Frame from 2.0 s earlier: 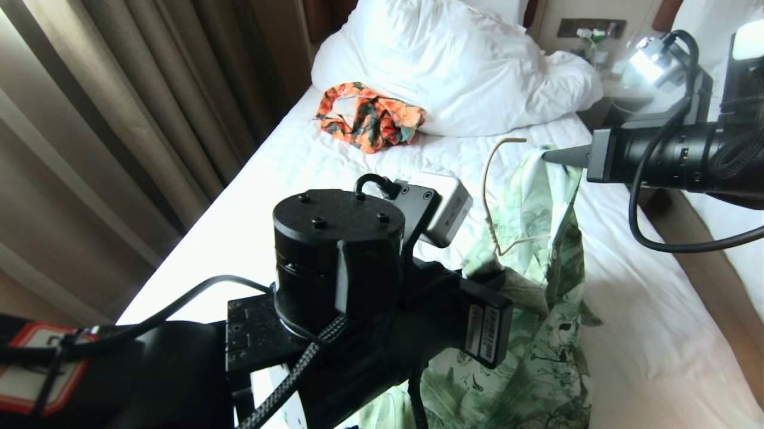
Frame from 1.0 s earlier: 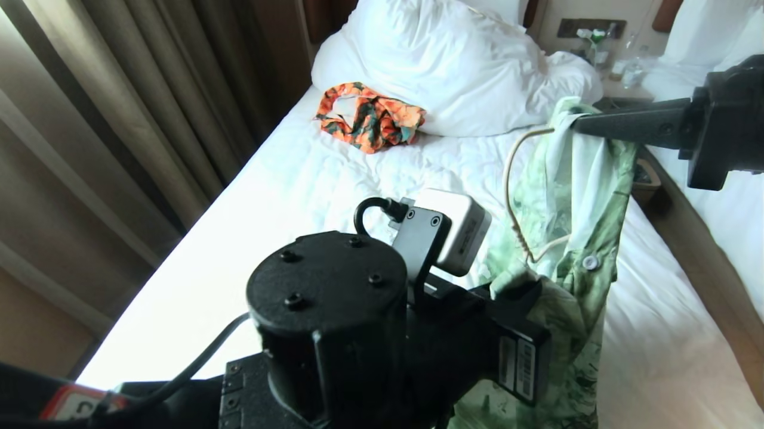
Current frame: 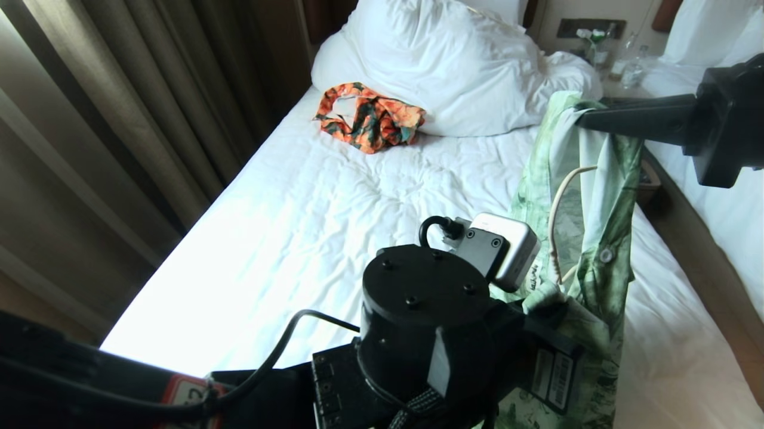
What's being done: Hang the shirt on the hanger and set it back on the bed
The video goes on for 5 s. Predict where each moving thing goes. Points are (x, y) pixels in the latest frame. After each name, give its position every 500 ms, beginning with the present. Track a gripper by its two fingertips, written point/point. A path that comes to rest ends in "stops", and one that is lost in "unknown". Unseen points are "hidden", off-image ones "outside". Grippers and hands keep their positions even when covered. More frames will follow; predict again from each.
green patterned shirt: (561, 292) (548, 292) (544, 279) (541, 277) (536, 291) (529, 312) (523, 322) (518, 322) stops
cream wire hanger: (553, 324) (538, 286) (526, 275) (520, 272) (521, 272) (524, 272) (525, 269) (523, 263) (523, 257) (523, 251) (525, 245)
robot's left gripper: (553, 302)/(560, 305) (540, 263)/(546, 265) (521, 244)/(526, 245) (519, 247)/(524, 248) (525, 246)/(531, 247) (528, 245)/(534, 246) (532, 248)/(538, 249) (536, 245)/(542, 246) (530, 223)/(536, 224) (529, 219)/(535, 220) (544, 223)/(551, 224)
robot's right gripper: (575, 117)/(576, 116) (574, 153)/(575, 152) (601, 161)/(601, 160) (607, 91)/(608, 91) (574, 98)/(575, 98) (532, 183)/(532, 182) (552, 242)/(552, 241) (567, 281)/(565, 270) (579, 312)/(566, 242) (604, 191)/(600, 167) (548, 122)/(553, 119)

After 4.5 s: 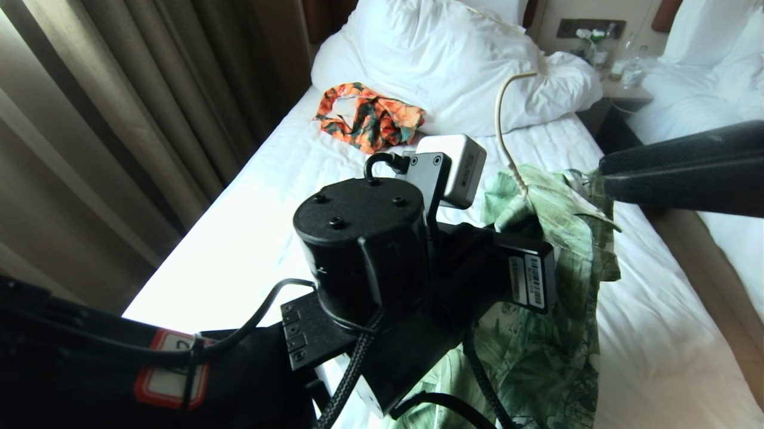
green patterned shirt: (516, 316) (516, 322) (516, 328) (512, 328) (507, 328) (497, 331) (483, 327) (471, 298) (485, 261) (493, 216) (483, 193)
cream wire hanger: (523, 250) (525, 244) (528, 238) (522, 238) (516, 238) (525, 228) (535, 215) (555, 187) (594, 138) (635, 89) (646, 56)
robot's left gripper: (529, 218)/(535, 220) (544, 224)/(551, 226) (546, 218)/(554, 220) (545, 215)/(553, 217) (540, 214)/(548, 215) (507, 218)/(579, 234) (426, 211)/(519, 234) (309, 150)/(310, 150) (159, 159)/(161, 158) (73, 169)/(75, 169) (62, 165)/(63, 164)
robot's right gripper: (602, 184)/(600, 163) (543, 126)/(551, 122) (493, 191)/(523, 149) (467, 185)/(490, 157) (455, 177)/(460, 172) (463, 170)/(468, 165) (468, 125)/(473, 121) (499, 93)/(504, 90) (548, 10)/(554, 7) outside outside

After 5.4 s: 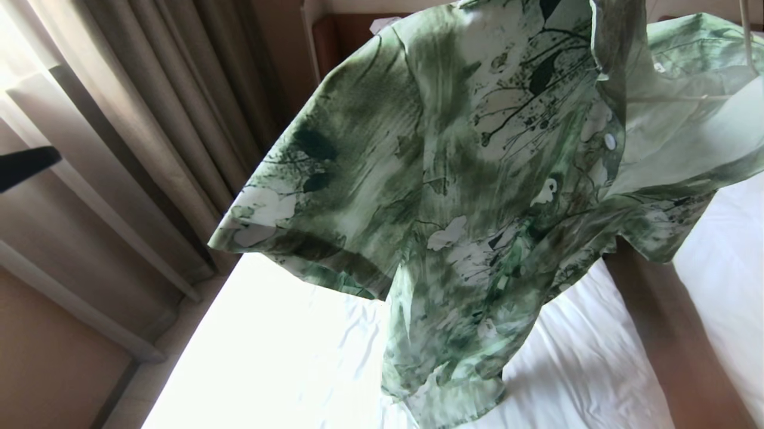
green patterned shirt: (483, 173) (496, 197) (507, 209) (498, 213) (495, 214) (498, 212) (501, 209) (499, 211) (496, 214) (495, 212) (490, 178)
cream wire hanger: (651, 33) (650, 70) (633, 89) (619, 98) (615, 101) (621, 97) (627, 93) (622, 89) (617, 85) (615, 81) (589, 36)
robot's left gripper: (60, 163)/(61, 163) (98, 179)/(98, 179) (136, 179)/(157, 182) (205, 195)/(256, 213) (265, 204)/(332, 233) (302, 193)/(341, 209) (311, 202)/(312, 202) (288, 229)/(290, 230) (288, 251)/(290, 251) (254, 235)/(281, 243) (106, 219)/(149, 225)

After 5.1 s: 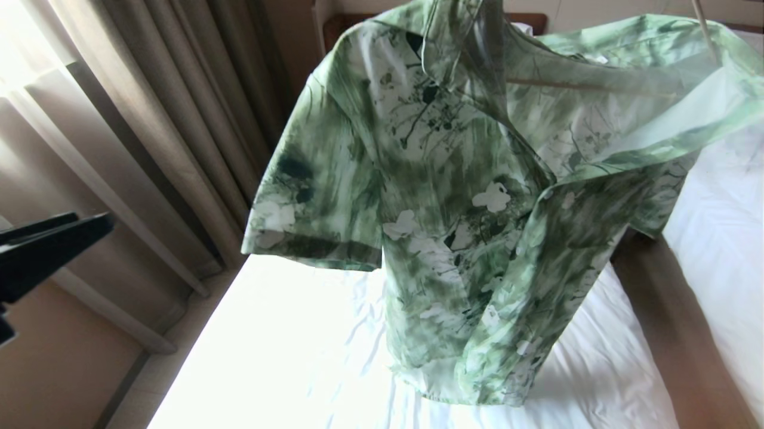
green patterned shirt: (489, 173) (477, 144) (477, 134) (486, 140) (495, 137) (489, 141) (456, 167) (440, 213) (461, 248) (474, 248) (475, 248)
cream wire hanger: (585, 30) (565, 14) (561, 5) (572, 4) (585, 2) (582, 8) (560, 42) (517, 105) (509, 145) (519, 143) (519, 143)
robot's left gripper: (81, 223)/(120, 227) outside outside outside outside outside outside (150, 188)/(150, 187) (351, 206)/(352, 206) (418, 198)/(419, 198) (409, 193)/(453, 187)
robot's right gripper: outside outside outside outside outside outside outside outside (505, 64)/(510, 63) (518, 63)/(524, 62) (518, 62)/(524, 61)

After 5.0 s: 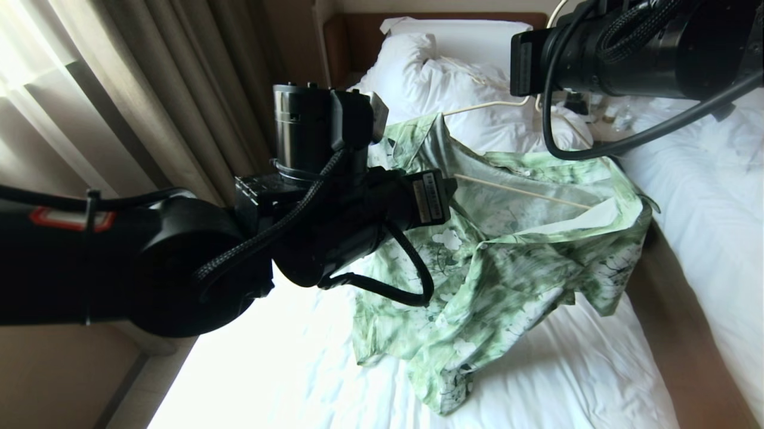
green patterned shirt: (475, 248) (475, 247) (475, 245) (472, 241) (439, 230) (441, 236) (452, 259) (476, 322) (480, 331) stops
cream wire hanger: (519, 143) (518, 141) (518, 138) (519, 134) (498, 133) (490, 143) (474, 162) (453, 187) (441, 242) (501, 309) (517, 329)
robot's left gripper: (409, 193)/(453, 187) (409, 179)/(470, 168) (422, 164)/(458, 155) (410, 159)/(412, 159) (308, 125)/(309, 124) (284, 187)/(285, 186) (285, 215)/(295, 212) (202, 233)/(235, 220) (91, 278)/(92, 278) (54, 314)/(55, 313) outside
robot's right gripper: (518, 62)/(524, 61) (517, 59)/(523, 58) (517, 57)/(522, 56) (522, 53)/(527, 53) (527, 66)/(533, 65) (525, 71)/(531, 70) (494, 99)/(499, 98) (470, 119)/(475, 118) (444, 180)/(448, 180) (510, 263)/(514, 262) (512, 269)/(540, 261)

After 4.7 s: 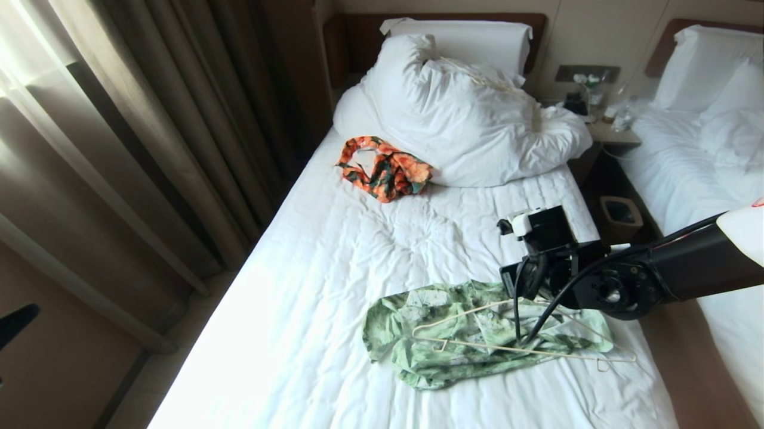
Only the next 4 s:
cream wire hanger: (525, 331) (512, 328) (499, 325) (487, 322) stops
robot's left gripper: (31, 312)/(33, 312) outside outside outside outside outside outside stops
robot's right gripper: (518, 271)/(526, 268) (520, 276)/(550, 268) (609, 246)/(610, 246) outside outside outside outside stops

